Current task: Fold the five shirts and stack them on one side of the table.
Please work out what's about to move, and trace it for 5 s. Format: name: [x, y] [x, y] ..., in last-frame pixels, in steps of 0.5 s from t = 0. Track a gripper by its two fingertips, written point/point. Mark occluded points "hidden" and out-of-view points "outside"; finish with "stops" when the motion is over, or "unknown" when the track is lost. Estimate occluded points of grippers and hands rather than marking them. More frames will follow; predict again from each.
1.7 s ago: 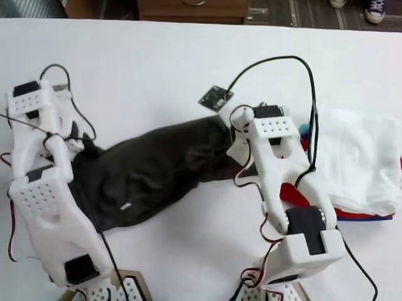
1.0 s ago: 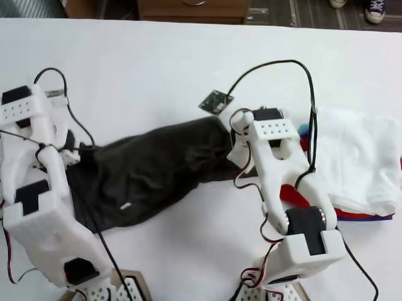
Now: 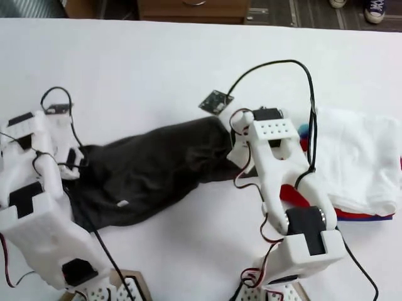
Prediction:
dark grey shirt: [151, 171] [151, 171] [149, 169] [140, 164] [147, 161] [165, 158] [188, 157] [195, 157] stops
left gripper: [82, 182]/[69, 180] [77, 182]/[68, 180] [70, 178]/[65, 176] [54, 161]/[49, 160] [74, 146]/[69, 145] [119, 134]/[114, 133] [197, 127]/[192, 124] [232, 133]/[227, 130] [236, 141]/[217, 129] [107, 118]/[91, 117] [55, 135]/[37, 135]
right gripper: [237, 165]/[242, 162] [237, 165]/[242, 162] [237, 165]/[242, 162] [237, 165]/[242, 162] [256, 161]/[261, 158] [288, 155]/[294, 153] [306, 152]/[312, 151] [306, 152]/[312, 151] [306, 152]/[312, 151] [243, 157]/[249, 154] [178, 165]/[185, 159]

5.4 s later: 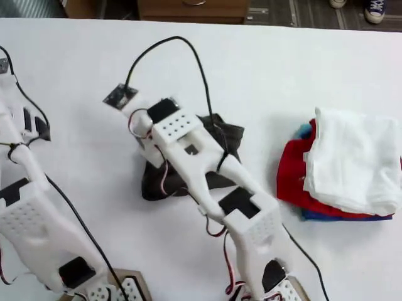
left gripper: [49, 140]/[31, 140] [49, 140]/[31, 140] [49, 139]/[31, 140] [48, 140]/[30, 141] [46, 141]/[28, 142] [45, 142]/[26, 142] [45, 142]/[26, 142] [45, 142]/[26, 142] [45, 142]/[26, 142] [45, 142]/[26, 142] [26, 147]/[9, 149]
right gripper: [166, 169]/[173, 162] [177, 165]/[184, 159] [189, 150]/[198, 144] [196, 144]/[204, 137] [204, 140]/[210, 136] [217, 156]/[222, 153] [226, 157]/[232, 153] [214, 157]/[222, 150] [203, 151]/[209, 147] [204, 127]/[209, 123] [171, 145]/[179, 139]

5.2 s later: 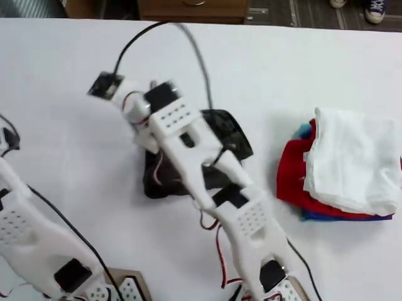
dark grey shirt: [195, 152] [195, 153] [195, 153] [196, 151] [200, 152] [204, 154] [204, 155] [204, 155] [204, 156] [204, 156] [202, 160]
left gripper: [19, 149]/[2, 151] [11, 153]/[1, 155] [3, 157]/[0, 159] [3, 157]/[0, 158] [4, 155]/[0, 156] [12, 150]/[0, 152] [14, 149]/[0, 151] [15, 148]/[1, 151] [17, 147]/[1, 150] [12, 148]/[0, 151] outside
right gripper: [158, 152]/[167, 145] [159, 153]/[166, 147] [160, 154]/[165, 149] [177, 134]/[182, 130] [220, 136]/[225, 133] [243, 164]/[248, 160] [245, 157]/[250, 154] [247, 151]/[253, 147] [248, 144]/[255, 139] [216, 160]/[224, 154] [184, 192]/[190, 186]

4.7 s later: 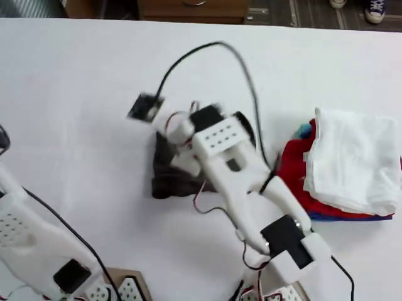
dark grey shirt: [203, 156] [200, 163] [200, 164] [198, 161] [198, 161] [198, 161] [198, 161] [197, 161] [199, 158] [198, 154] [198, 153]
left gripper: [9, 149]/[0, 152] outside [4, 161]/[0, 162] [2, 163]/[0, 164] [5, 161]/[0, 162] [7, 159]/[0, 161] stops
right gripper: [195, 174]/[202, 167] [177, 204]/[182, 199] [184, 150]/[190, 144] [174, 139]/[181, 133] [209, 119]/[220, 112] [231, 119]/[246, 112] [235, 127]/[250, 120] [233, 131]/[242, 125] [240, 122]/[245, 119] [236, 113]/[241, 110] [235, 109]/[245, 104]

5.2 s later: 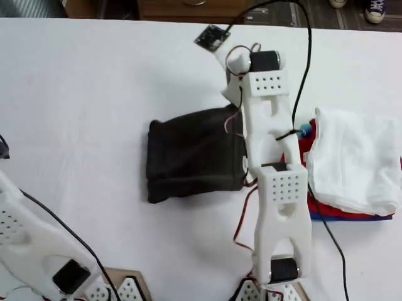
dark grey shirt: [199, 154] [199, 154] [198, 155] [196, 157] [196, 160] [195, 169] [196, 169] [198, 173] [204, 179] [212, 170] [217, 166]
left gripper: [9, 158]/[0, 160] [11, 161]/[0, 162] [11, 161]/[0, 162] [11, 161]/[0, 162] [11, 162]/[0, 164] [11, 162]/[0, 164] [12, 160]/[0, 162] [15, 157]/[0, 158] [53, 158]/[33, 155] [123, 163]/[99, 152] [157, 165]/[137, 153]
right gripper: [236, 108]/[248, 102] [189, 130]/[198, 118] [187, 146]/[196, 131] [182, 151]/[192, 135] [180, 153]/[189, 140] [180, 161]/[186, 153] [185, 152]/[189, 146] [192, 154]/[196, 149] [206, 161]/[210, 156] [225, 147]/[230, 143] [238, 142]/[243, 138]

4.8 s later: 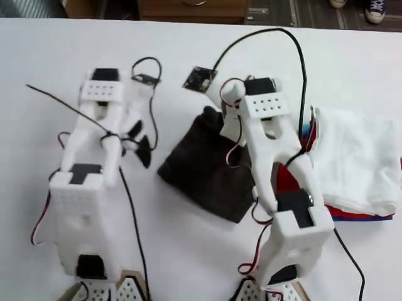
dark grey shirt: [217, 166] [218, 166] [220, 166] [220, 165] [225, 159] [244, 156] [275, 158] [302, 157] [317, 157] [330, 156] [343, 156]
left gripper: [148, 167]/[126, 152] [171, 162]/[152, 154] [187, 162]/[172, 157] [191, 163]/[182, 158] [199, 150]/[194, 147] [221, 136]/[216, 133] [252, 132]/[247, 129] [277, 132]/[272, 128] [290, 132]/[284, 127] [274, 117]/[263, 114] [250, 98]/[233, 98]
right gripper: [237, 142]/[242, 138] [240, 141]/[245, 138] [242, 141]/[247, 137] [242, 139]/[247, 136] [245, 137]/[250, 133] [260, 144]/[265, 140] [296, 159]/[301, 155] [335, 167]/[340, 163] [359, 168]/[366, 165] [373, 165]/[379, 162] [385, 161]/[390, 157]

